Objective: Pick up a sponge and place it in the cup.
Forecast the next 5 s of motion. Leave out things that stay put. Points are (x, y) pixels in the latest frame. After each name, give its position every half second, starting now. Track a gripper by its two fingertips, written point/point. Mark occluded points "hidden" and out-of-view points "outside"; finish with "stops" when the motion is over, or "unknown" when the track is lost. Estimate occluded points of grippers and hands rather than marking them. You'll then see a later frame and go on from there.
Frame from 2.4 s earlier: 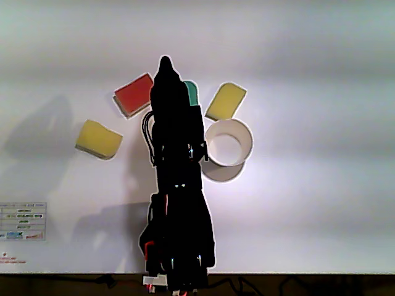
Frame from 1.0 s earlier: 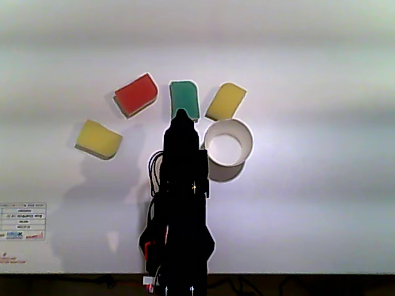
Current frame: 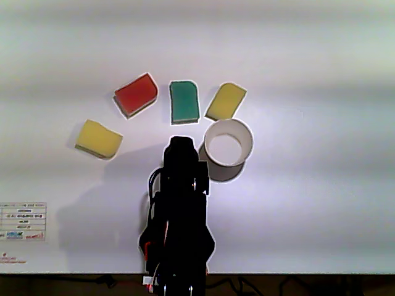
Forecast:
yellow sponge: (99, 139) (99, 139) (99, 139) (99, 139) (99, 139) (99, 139) (99, 139) (99, 139) (98, 138) (96, 134) (112, 121)
black robot gripper: (181, 149)/(181, 153) (181, 135)/(181, 139) (151, 129)/(153, 133) (126, 125)/(129, 131) (110, 123)/(115, 139) (94, 118)/(106, 146) (88, 118)/(102, 155) (87, 119)/(102, 157) (87, 120)/(101, 158) (89, 125)/(99, 149) (111, 119)/(117, 132)

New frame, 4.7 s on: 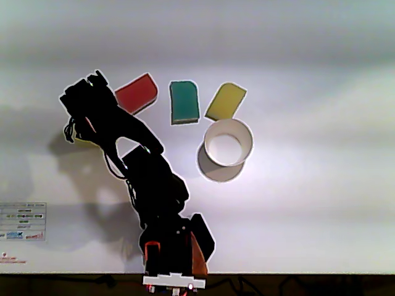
yellow sponge: (94, 131) (123, 115) (152, 98) (183, 97) (217, 106) (235, 115) (232, 125) (229, 135) (228, 140) (227, 144) (227, 146)
black robot gripper: (91, 129)/(98, 142) (125, 112)/(130, 125) (160, 95)/(161, 107) (192, 93)/(191, 105) (223, 102)/(220, 112) (241, 111)/(237, 121) (239, 122)/(234, 132) (237, 132)/(232, 143) (227, 113)/(223, 123) (214, 85)/(212, 95) (200, 79)/(199, 95)

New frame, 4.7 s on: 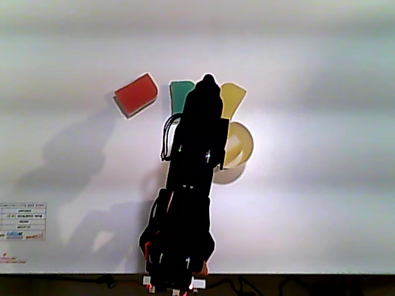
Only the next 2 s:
black robot gripper: (209, 75)/(208, 84) (193, 82)/(192, 102) (183, 90)/(182, 113) (181, 98)/(181, 113) (182, 135)/(182, 142)

